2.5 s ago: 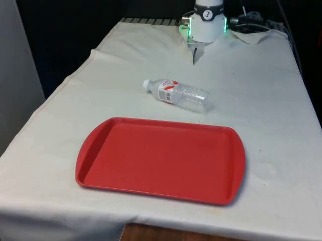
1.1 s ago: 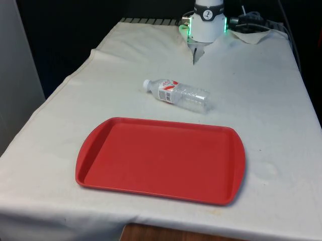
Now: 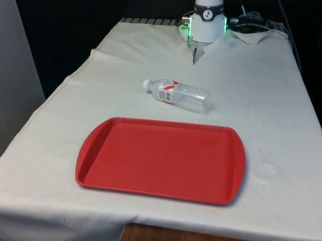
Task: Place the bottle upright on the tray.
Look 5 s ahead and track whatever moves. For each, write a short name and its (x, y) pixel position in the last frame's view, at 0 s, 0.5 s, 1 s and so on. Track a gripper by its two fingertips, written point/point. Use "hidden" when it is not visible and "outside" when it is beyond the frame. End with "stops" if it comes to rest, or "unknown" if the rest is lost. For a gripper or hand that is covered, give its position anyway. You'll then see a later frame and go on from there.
black two-finger gripper: outside outside (180, 5)/(216, 6) (176, 15)/(212, 17) (174, 24)/(209, 26) (173, 28)/(207, 31) (171, 30)/(204, 34) (170, 31)/(202, 35) (169, 31)/(199, 36) (170, 33)/(198, 38) (171, 37)/(198, 43)

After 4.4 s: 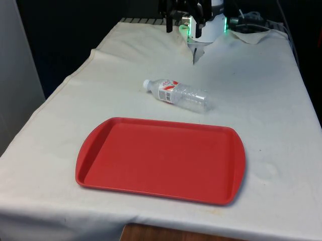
black two-finger gripper: (170, 32)/(198, 37) (171, 36)/(198, 42) (172, 41)/(198, 47) (172, 43)/(196, 50) (171, 43)/(194, 51) (171, 42)/(193, 51) (172, 42)/(192, 51) (173, 42)/(190, 51) (173, 42)/(188, 51) (173, 42)/(187, 52) (174, 41)/(185, 52)

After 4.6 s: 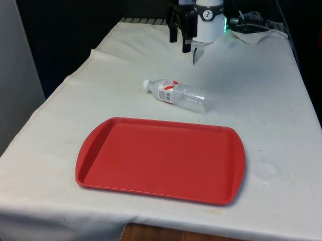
black two-finger gripper: (174, 42)/(186, 52) (174, 41)/(184, 52) (175, 41)/(183, 52) (176, 41)/(181, 52) (176, 45)/(179, 57) (177, 47)/(177, 59) (178, 48)/(174, 61) (179, 49)/(174, 62) (182, 49)/(175, 62) (185, 52)/(176, 64) (188, 58)/(177, 71)

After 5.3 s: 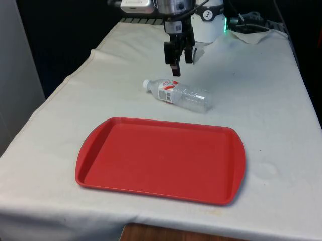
black two-finger gripper: (189, 63)/(177, 75) (189, 66)/(175, 78) (190, 69)/(174, 81) (190, 72)/(173, 84) (191, 76)/(173, 89) (193, 77)/(174, 89) (194, 77)/(174, 90) (192, 76)/(173, 88) (190, 77)/(170, 87) (188, 78)/(168, 87) (187, 77)/(167, 87)

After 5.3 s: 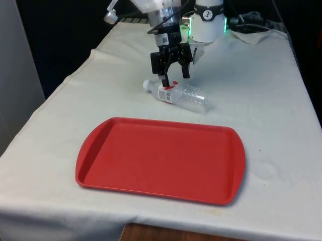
clear plastic bottle: (178, 95) (178, 95) (178, 95) (178, 95) (178, 95) (178, 95) (178, 95) (177, 95) (177, 91) (179, 82) (181, 72)
black two-finger gripper: (186, 77)/(167, 86) (182, 78)/(162, 87) (178, 79)/(158, 88) (175, 80)/(156, 90) (173, 82)/(154, 93) (170, 84)/(153, 95) (170, 87)/(156, 98) (169, 88)/(161, 97) (170, 86)/(163, 93) (171, 76)/(164, 84) (172, 66)/(166, 75)

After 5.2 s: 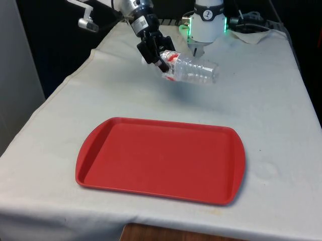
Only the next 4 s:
clear plastic bottle: (182, 68) (179, 63) (177, 59) (173, 61) (170, 64) (169, 67) (167, 70) (163, 74) (159, 79)
black two-finger gripper: (172, 62)/(166, 71) (169, 57)/(163, 66) (166, 53)/(159, 62) (161, 53)/(155, 63) (158, 55)/(152, 66) (157, 57)/(150, 68) (154, 59)/(148, 70) (151, 61)/(146, 72) (147, 64)/(142, 76)

